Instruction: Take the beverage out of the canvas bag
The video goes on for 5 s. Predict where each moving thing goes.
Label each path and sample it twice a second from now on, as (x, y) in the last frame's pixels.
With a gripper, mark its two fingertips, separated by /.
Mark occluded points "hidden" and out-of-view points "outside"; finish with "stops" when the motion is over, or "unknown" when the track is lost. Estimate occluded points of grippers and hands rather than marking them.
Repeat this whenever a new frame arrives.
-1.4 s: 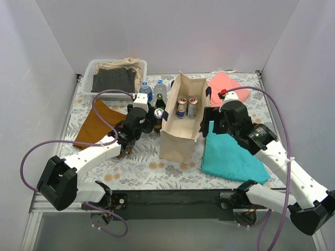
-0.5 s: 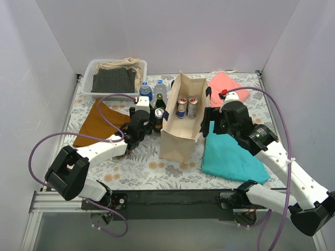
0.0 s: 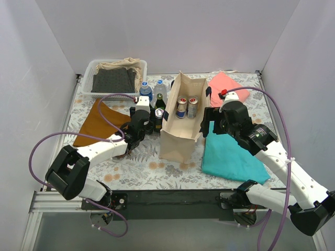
robot's left gripper: (143, 116)/(153, 117) (142, 117)/(152, 118) (140, 118)/(150, 118) (141, 117)/(151, 117) (140, 117)/(150, 117) (139, 119)/(149, 118) (139, 119)/(149, 118) (140, 118)/(150, 117) (138, 116)/(153, 115) (131, 99)/(149, 97) (162, 80)/(179, 85)

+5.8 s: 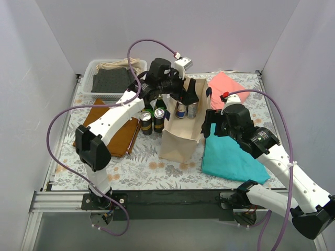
robot's left gripper: (188, 93)/(199, 101) (189, 101)/(201, 108) (191, 94)/(202, 102) stops

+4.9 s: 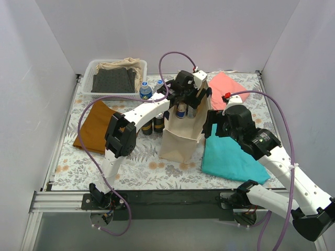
silver can: (192, 107) (192, 107) (192, 107) (192, 107) (192, 107) (192, 107) (192, 108) (192, 109) (194, 106) (196, 102) (195, 98)
robot's left gripper: (190, 96)/(200, 103) (192, 97)/(200, 103) (192, 97)/(200, 104) (191, 98)/(198, 104) (192, 99)/(198, 105) (193, 99)/(199, 105) (192, 99)/(199, 105) (193, 100)/(199, 105) (195, 97)/(201, 103) (195, 91)/(202, 97) (193, 88)/(201, 94)

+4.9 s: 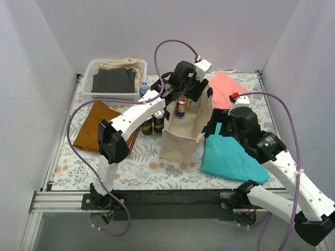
silver can: (195, 99) (195, 95) (193, 91) (180, 89) (166, 92) (154, 98) (149, 112) (150, 125) (151, 129) (153, 130) (156, 130)
robot's left gripper: (194, 88)/(201, 94) (192, 83)/(200, 89) (188, 77)/(197, 83) (172, 75)/(182, 81) (153, 78)/(164, 82) (140, 82)/(152, 84) (140, 97)/(151, 99) (144, 116)/(154, 118) (146, 118)/(156, 120) (149, 120)/(159, 123) (154, 121)/(163, 124)

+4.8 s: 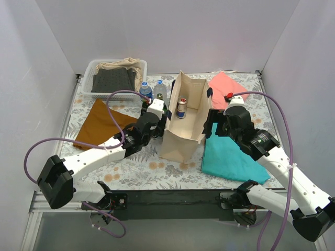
robot's left gripper: (153, 120)/(162, 123) (152, 122)/(161, 125) (152, 124)/(161, 126) (153, 125)/(162, 127) (151, 125)/(160, 127) (152, 123)/(161, 125) (152, 122)/(163, 124) (149, 111)/(162, 112) (160, 84)/(176, 89) (175, 91)/(188, 98) (180, 89)/(192, 95)
robot's right gripper: (205, 124)/(224, 124) (206, 124)/(225, 124) (206, 124)/(225, 124) (206, 124)/(225, 125) (206, 124)/(225, 125) (206, 124)/(225, 125) (206, 124)/(225, 125) (206, 124)/(225, 125) (205, 125)/(224, 125) (208, 126)/(218, 125) (209, 125)/(209, 125)

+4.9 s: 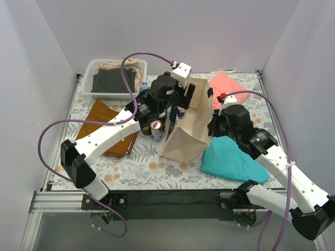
robot's left gripper: (180, 89)/(192, 95) (180, 88)/(192, 95) (188, 91)/(200, 98) (189, 97)/(200, 103) (196, 99)/(205, 105) (188, 98)/(197, 103) (183, 97)/(192, 102) (180, 98)/(191, 103) (180, 100)/(191, 105) stops
robot's right gripper: (209, 125)/(209, 125) (206, 124)/(206, 124) (204, 125)/(206, 125) (200, 126)/(214, 122) (202, 125)/(217, 121) stops

